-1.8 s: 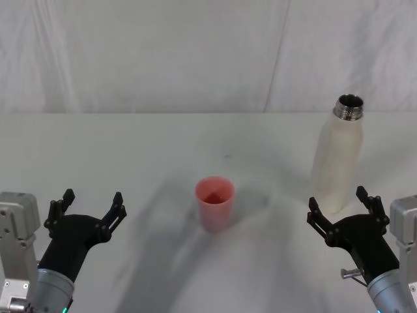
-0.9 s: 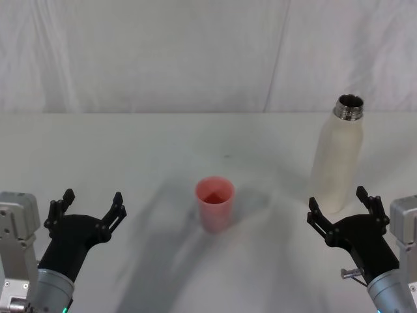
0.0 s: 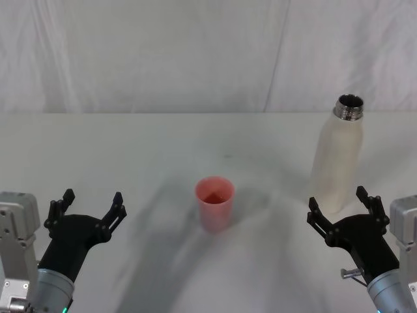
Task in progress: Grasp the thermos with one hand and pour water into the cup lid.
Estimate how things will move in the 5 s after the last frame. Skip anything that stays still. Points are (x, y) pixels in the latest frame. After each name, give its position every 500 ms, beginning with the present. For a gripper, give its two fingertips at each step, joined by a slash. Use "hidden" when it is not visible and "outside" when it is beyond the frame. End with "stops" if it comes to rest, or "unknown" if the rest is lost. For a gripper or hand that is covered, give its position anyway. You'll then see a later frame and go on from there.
robot's right gripper: (312, 199)/(357, 190) (314, 195)/(358, 188) (314, 186)/(355, 180) (320, 177)/(361, 172) (321, 170)/(362, 165) (320, 163)/(361, 158) (317, 158)/(357, 154) (315, 153)/(354, 149) stops

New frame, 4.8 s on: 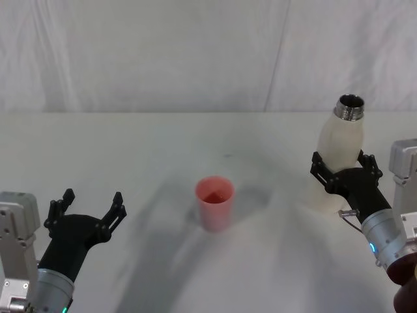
white thermos bottle: (338, 155) (338, 136) (336, 120) (322, 116) (308, 112) (292, 118) (284, 124) (277, 135) (275, 143) (274, 150) (275, 151)
robot's right gripper: (316, 153)/(353, 150) (313, 146)/(351, 138) (316, 120)/(355, 111) (311, 120)/(351, 106) (286, 122)/(322, 97) (269, 131)/(301, 100) (263, 137)/(294, 106) (261, 151)/(286, 116) (260, 160)/(279, 125) (260, 166)/(274, 131) (261, 171)/(271, 136)

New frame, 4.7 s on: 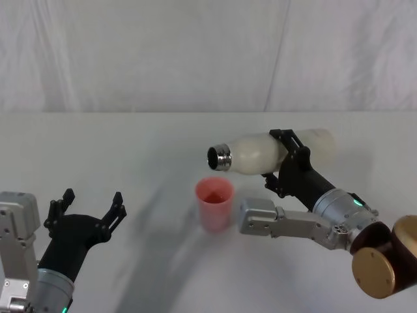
white thermos bottle: (274, 152) (275, 151) (277, 150) (280, 149) (283, 148) (287, 147) (288, 146) (289, 145) (288, 145) (286, 145) (283, 142)
robot's right gripper: (260, 169)/(272, 133) (262, 170)/(271, 136) (264, 169)/(271, 135) (267, 167)/(273, 133) (270, 165)/(277, 132) (275, 163)/(281, 130) (277, 163)/(283, 130) (277, 162)/(283, 129) (276, 162)/(282, 129) (277, 163)/(283, 130) (269, 158)/(283, 124)

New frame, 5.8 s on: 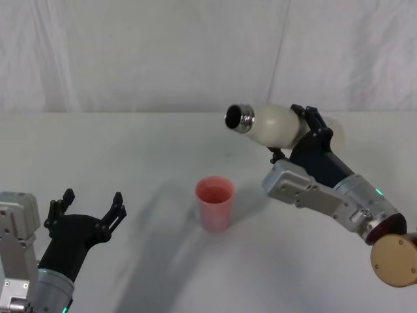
white thermos bottle: (285, 128) (301, 123) (328, 125) (354, 131) (363, 147) (363, 155) (362, 157) stops
robot's right gripper: (268, 143)/(292, 109) (282, 136)/(313, 104) (304, 133)/(340, 106) (330, 136)/(371, 118) (343, 147)/(382, 141) (341, 153)/(380, 150) stops

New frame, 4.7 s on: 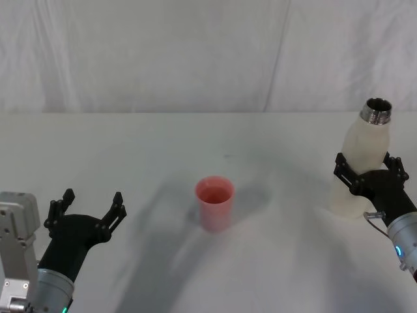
robot's right gripper: (340, 155)/(380, 152) (340, 155)/(380, 152) (341, 157)/(382, 154) (343, 158)/(383, 155) (344, 160)/(385, 157) (349, 166)/(390, 163) (353, 177)/(395, 173) (344, 186)/(386, 178) (326, 194)/(365, 184) (308, 200)/(345, 188) (301, 206)/(337, 193)

